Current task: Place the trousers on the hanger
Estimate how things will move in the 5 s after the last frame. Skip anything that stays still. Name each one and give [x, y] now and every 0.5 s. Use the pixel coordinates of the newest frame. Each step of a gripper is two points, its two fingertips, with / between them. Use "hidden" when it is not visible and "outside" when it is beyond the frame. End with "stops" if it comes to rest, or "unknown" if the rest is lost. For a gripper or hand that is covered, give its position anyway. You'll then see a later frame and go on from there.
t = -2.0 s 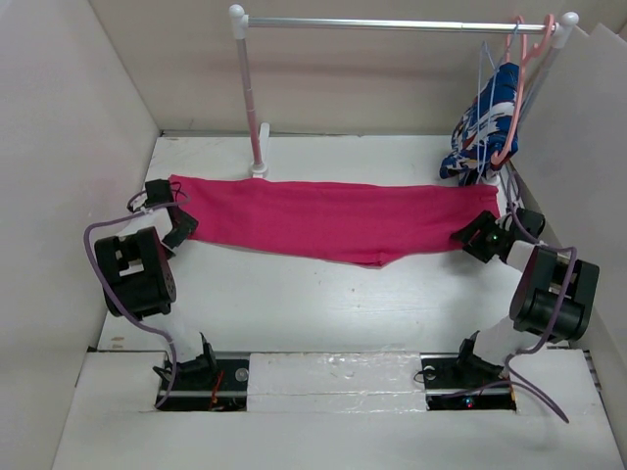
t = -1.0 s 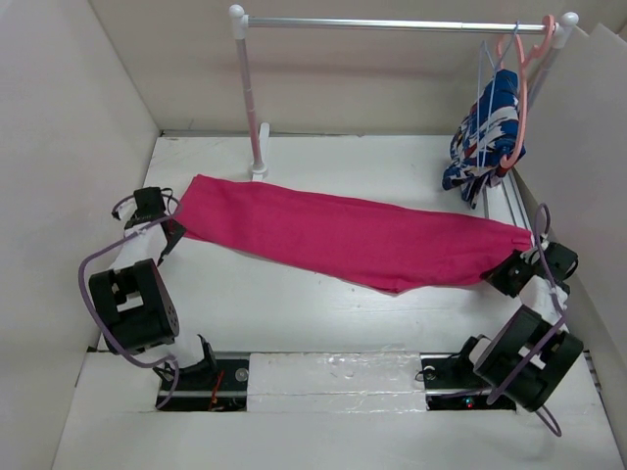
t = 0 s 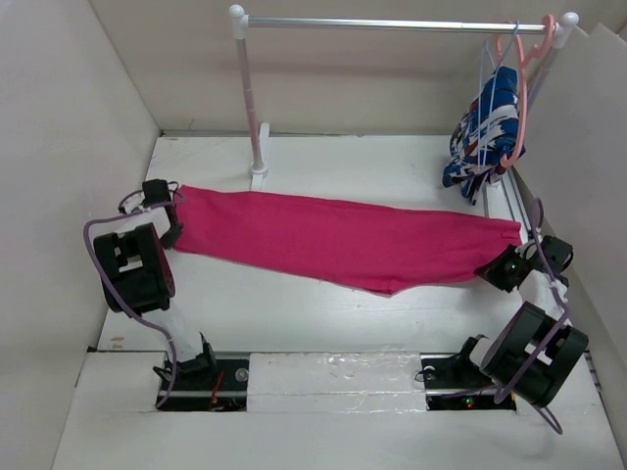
pink trousers: [345, 241] [328, 262] [327, 262] [328, 259] [320, 259] [309, 262] [311, 250] [334, 244] [300, 256] [264, 270] [265, 271]
robot's left gripper: [168, 245]/[169, 243] [140, 274]/[154, 249] [274, 232]/[294, 223] [297, 255]/[317, 252] [290, 263]/[299, 261] [309, 279]/[311, 279] [331, 293]/[333, 293] [363, 268]/[367, 269] [167, 171]/[178, 159] [181, 221]/[200, 203] [229, 292]/[241, 276]
robot's right gripper: [478, 271]/[478, 271] [460, 267]/[471, 276] [485, 257]/[504, 277] [483, 249]/[492, 268] [486, 254]/[487, 255] [407, 228]/[409, 228] [422, 157]/[425, 157] [417, 151]/[419, 150] [266, 186]/[268, 184] [264, 291]/[269, 285] [346, 294]/[346, 294]

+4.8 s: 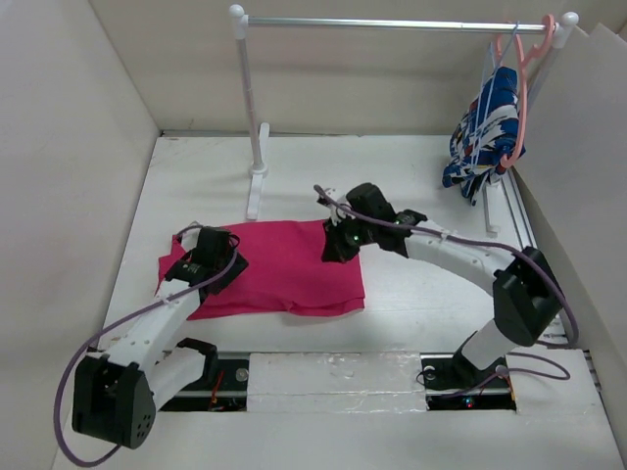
light blue wire hanger: [486, 104] [486, 104] [486, 104] [486, 104] [485, 100] [490, 88] [440, 147] [404, 193] [389, 210] [378, 232] [368, 260]
robot's left gripper: [225, 278]/[241, 264] [241, 281]/[249, 272] [312, 163]/[316, 162] [316, 209]/[332, 208] [319, 212]/[327, 211] [325, 179]/[346, 178] [371, 159]/[397, 161] [373, 177]/[398, 178] [383, 175]/[386, 175] [361, 229]/[363, 228] [351, 242]/[354, 241]
robot's right gripper: [322, 260]/[322, 260] [342, 285]/[348, 280] [452, 87]/[456, 86] [486, 107]/[505, 109] [473, 121]/[473, 121] [482, 104]/[482, 104] [433, 179]/[433, 179] [399, 218]/[399, 218] [395, 228]/[396, 228] [394, 244]/[399, 241] [360, 261]/[366, 259]

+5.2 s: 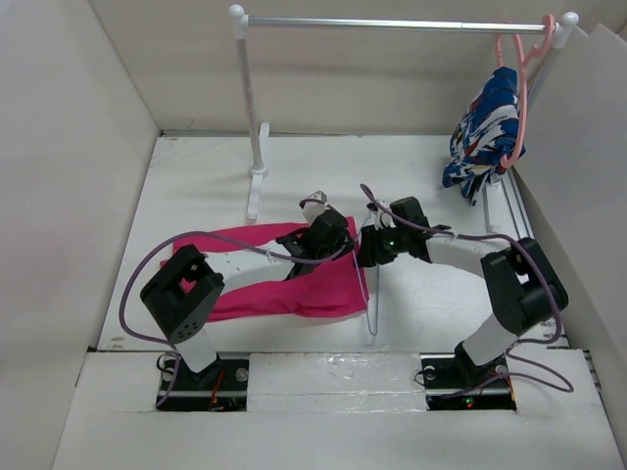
pink trousers: [268, 272] [291, 269] [319, 263] [336, 257] [322, 245] [306, 219] [337, 223] [324, 234] [371, 191] [404, 149] [381, 149]
light blue wire hanger: [364, 269] [354, 266] [337, 263] [320, 254] [316, 225] [315, 194] [321, 191] [328, 182] [382, 131] [418, 84] [404, 90]
robot's left gripper: [351, 242]/[353, 241] [346, 241]/[348, 240] [315, 241]/[318, 240] [312, 237]/[315, 236] [317, 230]/[320, 230] [311, 158]/[314, 158] [322, 154]/[325, 154] [327, 155]/[331, 155] [306, 115]/[349, 112] [297, 156]/[337, 155] [296, 163]/[335, 162]
robot's right gripper: [354, 264]/[363, 261] [357, 266]/[357, 266] [406, 240]/[406, 240] [415, 250]/[415, 250] [402, 251]/[409, 251] [349, 209]/[365, 195] [298, 212]/[310, 205] [299, 222]/[299, 222] [345, 162]/[345, 162] [373, 98]/[373, 98] [367, 100]/[367, 100]

